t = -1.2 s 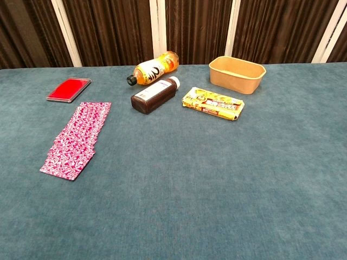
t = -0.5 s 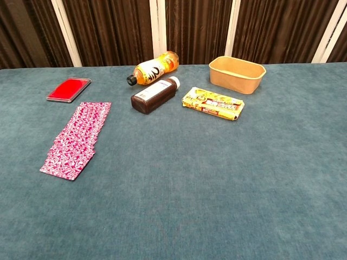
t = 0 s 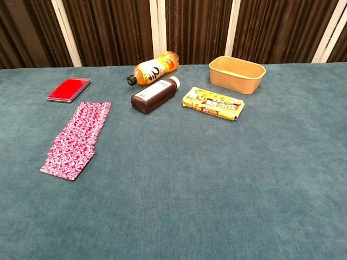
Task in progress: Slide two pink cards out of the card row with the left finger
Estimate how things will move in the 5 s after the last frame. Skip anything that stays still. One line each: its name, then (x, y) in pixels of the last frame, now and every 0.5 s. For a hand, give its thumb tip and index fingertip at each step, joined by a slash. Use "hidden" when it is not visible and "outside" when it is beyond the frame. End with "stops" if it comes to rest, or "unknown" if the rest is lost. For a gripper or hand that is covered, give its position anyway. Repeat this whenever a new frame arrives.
pink patterned card: (66, 164) (66, 164) (66, 164) (66, 164) (65, 165) (63, 168) (56, 176) (53, 185) (48, 191) (46, 194) (45, 194)
left robot hand: outside outside (8, 152)/(38, 137) (23, 167)/(61, 155) (28, 175)/(63, 163) (25, 181)/(61, 169) (15, 192)/(55, 177) (10, 203)/(52, 186) (4, 210)/(48, 191) (1, 199)/(48, 180) (9, 178)/(52, 162)

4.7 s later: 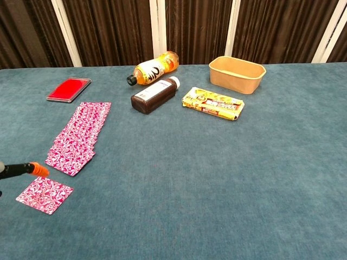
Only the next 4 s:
pink patterned card: (70, 158) (70, 158) (70, 158) (68, 159) (46, 162) (26, 162) (7, 163) (4, 163) (4, 163)
left robot hand: (1, 193)/(48, 174) (15, 168)/(55, 155) (29, 167)/(63, 156) (28, 172)/(61, 160) (8, 174)/(42, 161) (0, 175)/(21, 162) (0, 175)/(3, 161) (0, 171)/(2, 156) outside

